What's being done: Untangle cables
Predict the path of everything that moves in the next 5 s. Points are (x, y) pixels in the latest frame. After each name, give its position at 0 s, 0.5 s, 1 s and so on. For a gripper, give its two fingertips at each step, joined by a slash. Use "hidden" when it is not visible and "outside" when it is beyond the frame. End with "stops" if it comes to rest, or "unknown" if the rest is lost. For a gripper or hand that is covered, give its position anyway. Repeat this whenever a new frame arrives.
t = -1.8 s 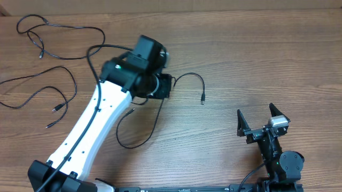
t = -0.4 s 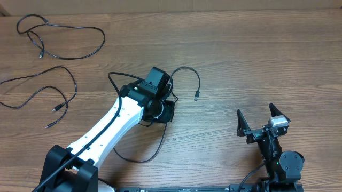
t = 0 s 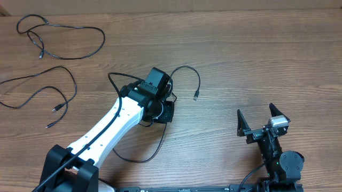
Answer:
robot's left gripper: (167, 117)/(167, 117) (171, 117)/(172, 117) (172, 116)/(172, 116) (172, 116)/(172, 116) (167, 118)/(174, 119) (169, 120)/(191, 126) (168, 119)/(191, 128) (165, 128)/(187, 138) stops

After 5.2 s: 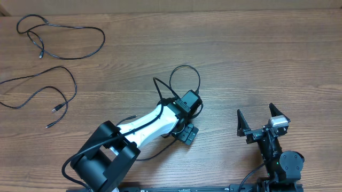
black USB cable: (162, 115) (162, 115) (162, 115) (162, 115) (162, 115) (162, 114) (162, 113) (160, 108) (150, 101) (138, 95) (124, 93)
robot's left gripper: (168, 127)/(189, 138) (166, 125)/(183, 134) (166, 127)/(183, 136) (171, 128)/(182, 134) (172, 129)/(182, 134) (178, 131)/(178, 131) (179, 127)/(179, 127) (166, 98)/(167, 98) (148, 79)/(148, 79) (124, 68)/(124, 68) (114, 62)/(114, 62)

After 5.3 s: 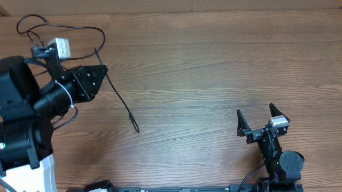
black USB cable: (115, 92) (113, 93) (107, 103) (100, 113) (91, 116) (83, 123) (76, 129) (68, 136) (62, 140) (50, 141) (48, 141)
robot's left gripper: (103, 67)/(103, 67) (101, 71)/(101, 71) (94, 72)/(94, 72) (72, 88)/(72, 88) (48, 93)/(48, 93) (38, 105)/(38, 105) (23, 116)/(23, 116) (12, 131)/(12, 131) outside outside outside

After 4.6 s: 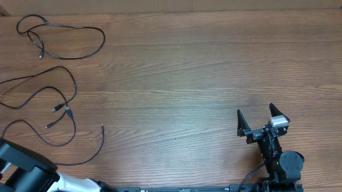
robot's left gripper: outside outside (9, 134)/(16, 113) (27, 118)/(38, 96) (29, 118)/(43, 97) (27, 120)/(42, 97) (28, 120)/(42, 98) (26, 121)/(41, 99) (24, 122)/(39, 100) (23, 122)/(38, 101) (21, 122)/(36, 101)

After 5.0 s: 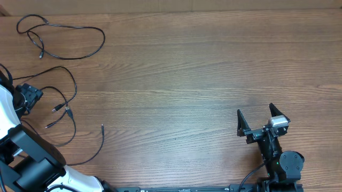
robot's left gripper: (21, 122)/(36, 101) (20, 122)/(36, 101) (38, 131)/(49, 117) (26, 138)/(38, 122) (13, 126)/(25, 107) (11, 141)/(24, 120) (5, 152)/(16, 129) (13, 153)/(23, 131) (21, 144)/(29, 125) (30, 143)/(31, 141) (6, 146)/(6, 146)

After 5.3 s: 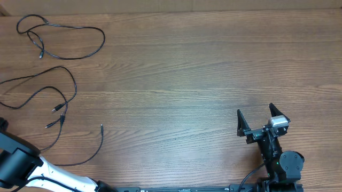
robot's left gripper: outside/(2, 137) outside/(8, 125) (15, 105)/(17, 86) (47, 98)/(58, 78) (37, 96)/(54, 74) (44, 97)/(66, 77) (63, 116)/(83, 97) (72, 125)/(90, 109) (50, 118)/(72, 104) (57, 122)/(76, 116) (60, 122)/(77, 117)

